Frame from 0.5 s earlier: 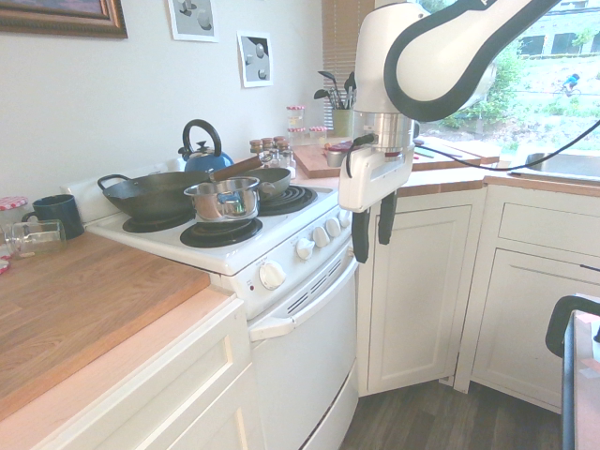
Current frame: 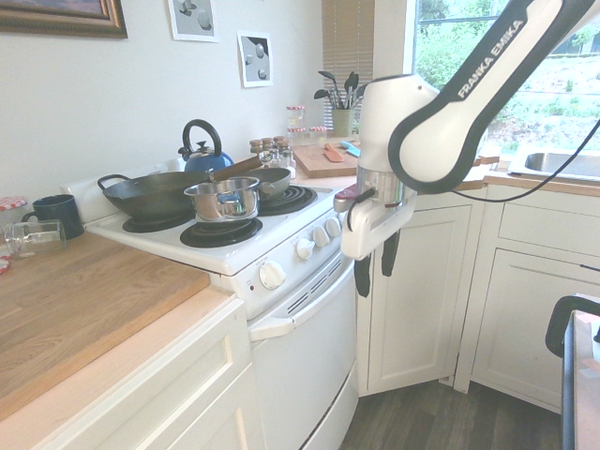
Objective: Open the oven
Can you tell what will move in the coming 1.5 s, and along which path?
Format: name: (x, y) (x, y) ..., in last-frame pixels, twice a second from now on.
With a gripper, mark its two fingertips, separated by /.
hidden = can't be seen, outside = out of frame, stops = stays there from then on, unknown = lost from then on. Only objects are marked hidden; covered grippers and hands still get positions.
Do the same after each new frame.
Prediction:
white oven door: (307, 354) (307, 354) (307, 354) (323, 365)
robot gripper with black fingers: (364, 296)/(386, 276) (322, 309)/(345, 292) (293, 316)/(317, 298) (343, 337)/(363, 318)

